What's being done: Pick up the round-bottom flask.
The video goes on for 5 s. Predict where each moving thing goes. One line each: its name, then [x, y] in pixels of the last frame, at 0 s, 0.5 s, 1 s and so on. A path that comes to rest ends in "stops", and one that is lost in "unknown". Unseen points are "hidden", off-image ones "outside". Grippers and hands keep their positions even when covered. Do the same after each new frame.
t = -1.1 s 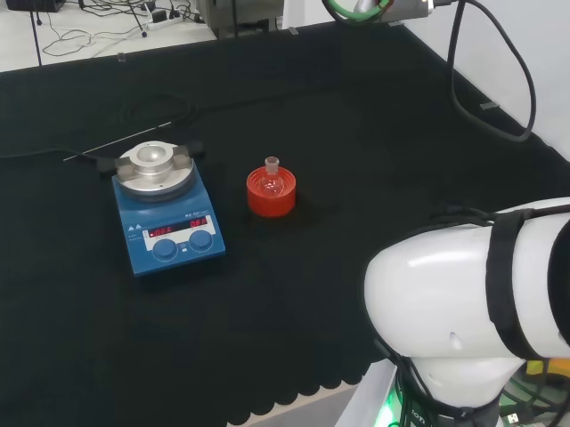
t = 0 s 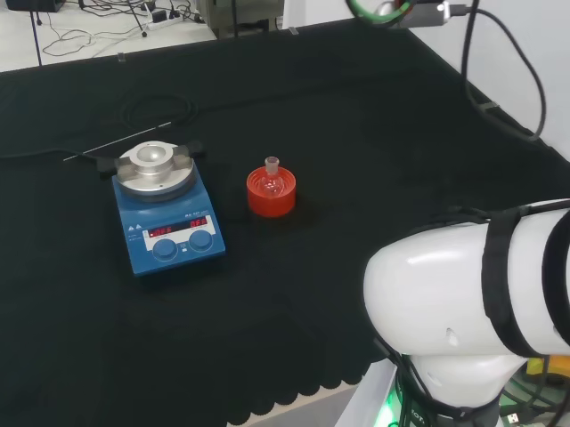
robot's hand: outside outside [342, 31] [330, 87] [316, 114] [308, 135] [299, 134] [289, 148] [283, 152] [273, 156] [274, 156]

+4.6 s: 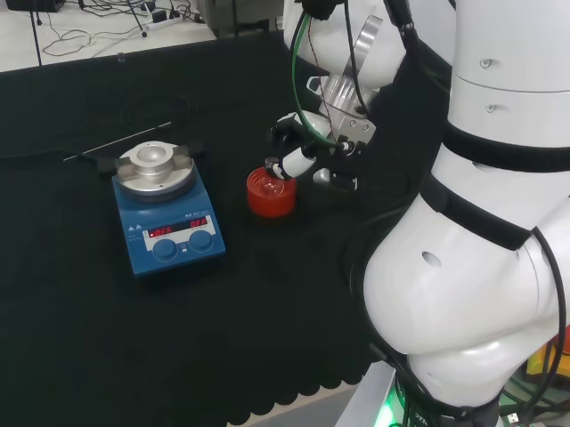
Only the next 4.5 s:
robot's hand: [272, 156] [276, 156] [275, 160] [267, 165] stops

